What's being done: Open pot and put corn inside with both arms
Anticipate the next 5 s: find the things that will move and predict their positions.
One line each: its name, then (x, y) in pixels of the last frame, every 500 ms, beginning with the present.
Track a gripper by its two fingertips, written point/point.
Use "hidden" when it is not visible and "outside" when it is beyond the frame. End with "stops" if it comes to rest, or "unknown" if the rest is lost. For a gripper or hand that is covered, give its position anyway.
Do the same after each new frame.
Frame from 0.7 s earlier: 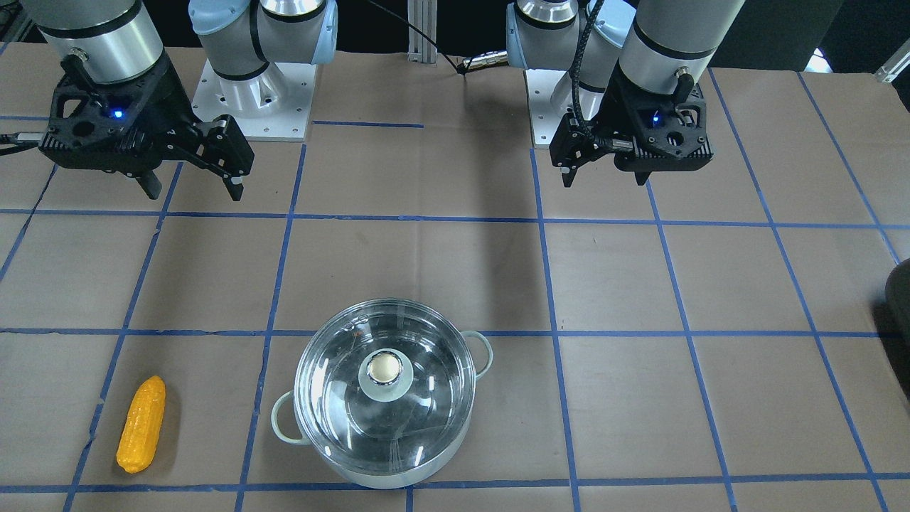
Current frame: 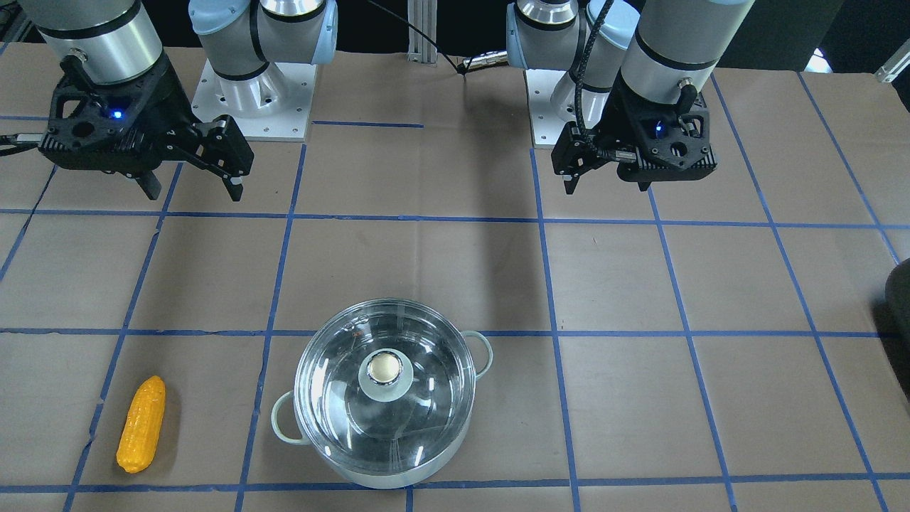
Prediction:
yellow corn cob: (141, 424) (141, 424) (141, 424) (141, 424) (140, 423) (134, 415) (128, 408) (126, 395) (127, 375) (221, 369) (319, 363)
glass pot lid: (384, 384) (384, 384) (384, 384) (384, 384) (384, 384) (384, 384) (384, 384) (383, 384) (381, 384) (495, 385) (615, 387)
robot's left gripper: (636, 188)/(569, 190) (571, 228)/(499, 228) (438, 322)/(370, 324) (418, 345)/(353, 349) (405, 351)/(363, 354) (399, 351)/(349, 355) (402, 358)/(344, 362) (405, 363)/(349, 365) (395, 366)/(360, 367) (447, 346)/(409, 347) (629, 363)/(595, 362)
robot's right gripper: (238, 198)/(163, 197) (235, 198)/(160, 197) (215, 204)/(137, 203) (146, 298)/(70, 293) (153, 411)/(88, 411) (175, 434)/(123, 434) (160, 431)/(136, 431) (143, 398)/(117, 397) (148, 385)/(122, 384) (196, 389)/(170, 388) (334, 376)/(307, 375)

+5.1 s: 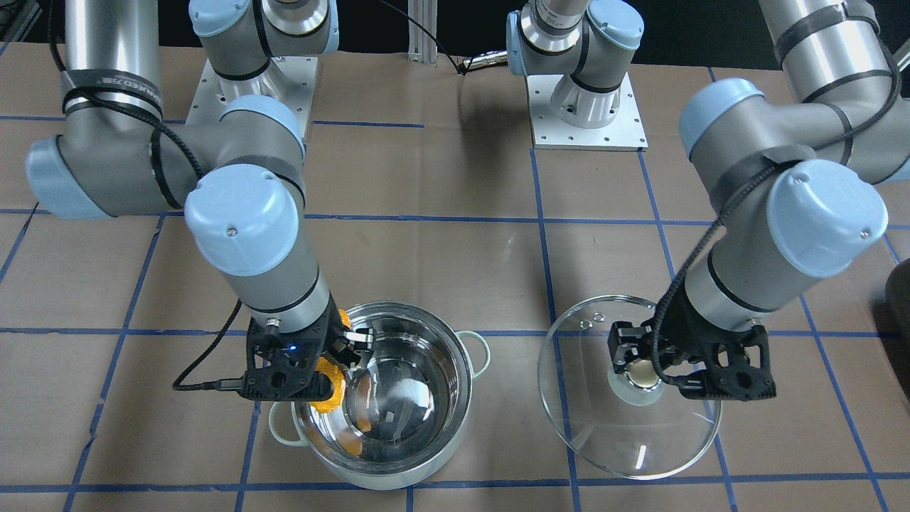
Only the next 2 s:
yellow corn cob: (331, 363) (367, 389) (382, 403) stops
glass pot lid: (630, 387) (640, 401) (646, 408) stops
robot's left gripper: (641, 367)/(608, 366) (669, 391)/(640, 389) (669, 375)/(617, 376) (657, 275)/(595, 277) (638, 208)/(573, 205)
robot's right gripper: (345, 375)/(318, 375) (398, 395)/(373, 395) (399, 400)/(370, 400) (385, 360)/(317, 361) (299, 232)/(223, 229)

